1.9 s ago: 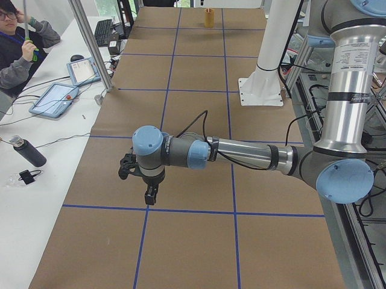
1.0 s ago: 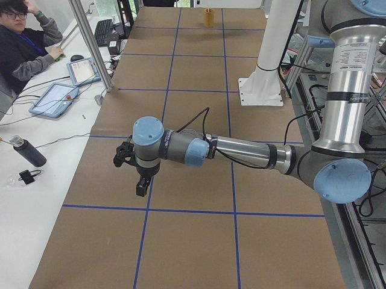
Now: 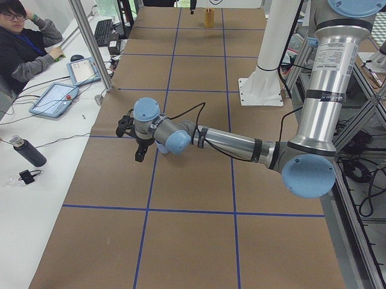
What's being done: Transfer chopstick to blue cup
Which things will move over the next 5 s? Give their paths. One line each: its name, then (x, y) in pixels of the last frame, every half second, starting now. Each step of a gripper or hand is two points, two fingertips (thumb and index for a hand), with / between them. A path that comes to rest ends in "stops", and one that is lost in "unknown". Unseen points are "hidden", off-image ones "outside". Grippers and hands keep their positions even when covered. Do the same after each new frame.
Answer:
blue cup: (163, 144) (163, 144) (164, 142) (166, 137) (174, 119) (183, 96) (188, 89) (192, 86) (195, 84) stops
robot's left gripper: (140, 160)/(148, 143) (159, 152)/(162, 137) (164, 155)/(167, 142) (166, 145)/(167, 144) (166, 123)/(166, 123) (180, 99)/(180, 98) (194, 87)/(194, 86) (197, 87)/(197, 86) (191, 84)/(191, 75) (165, 102)/(169, 90) (142, 149)/(152, 135)
robot's right gripper: (194, 16)/(193, 12) (191, 28)/(193, 22) (191, 29)/(192, 24) (191, 29)/(192, 24) (191, 29)/(192, 24) (191, 29)/(192, 24) (191, 29)/(192, 24) (191, 30)/(192, 24) (191, 27)/(191, 22) (193, 15)/(193, 10) (202, 3)/outside

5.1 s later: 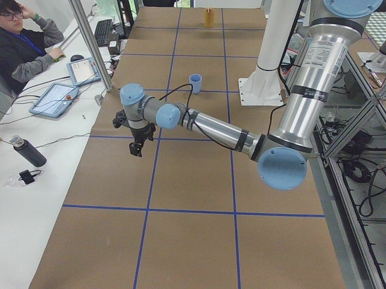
pink chopstick: (209, 11) (209, 11) (209, 11) (209, 11) (208, 10) (207, 9) (205, 8) (205, 7) (205, 5) (204, 4) hidden
robot's left gripper: (140, 156)/(151, 141) (136, 178)/(149, 163) stops
robot's right gripper: (204, 2)/outside outside outside (205, 1)/outside (207, 4)/(212, 1) (207, 5)/(208, 4) (206, 3)/(206, 3) (204, 1)/(204, 0) outside outside outside

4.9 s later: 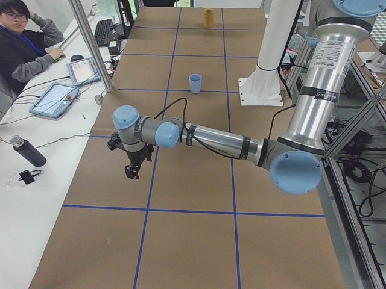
pink chopstick: hidden hidden hidden hidden (183, 40) (190, 61) (192, 67) (192, 70) (192, 73) stops
robot's left gripper: (137, 178)/(149, 162) (133, 184)/(142, 166) (133, 195)/(141, 175) (139, 203)/(146, 181) (140, 203)/(146, 182) (141, 204)/(147, 182) (141, 205)/(147, 183) (141, 205)/(147, 184) (142, 206)/(147, 184) (143, 206)/(149, 184) (147, 204)/(152, 182)
robot's right gripper: outside outside outside (173, 8)/(173, 7) (179, 32)/(179, 32) (184, 49)/(185, 49) (189, 59)/(189, 59) (187, 57)/(190, 53) (174, 33)/(178, 27) (173, 6)/(174, 1) outside

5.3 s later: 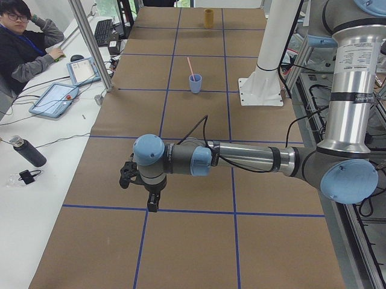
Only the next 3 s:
hand on the left: (31, 19)/(27, 16) (38, 12)/(33, 7) (43, 24)/(37, 22) (46, 46)/(40, 50) stops
robot's left gripper: (155, 208)/(160, 186) (163, 207)/(167, 185) stops

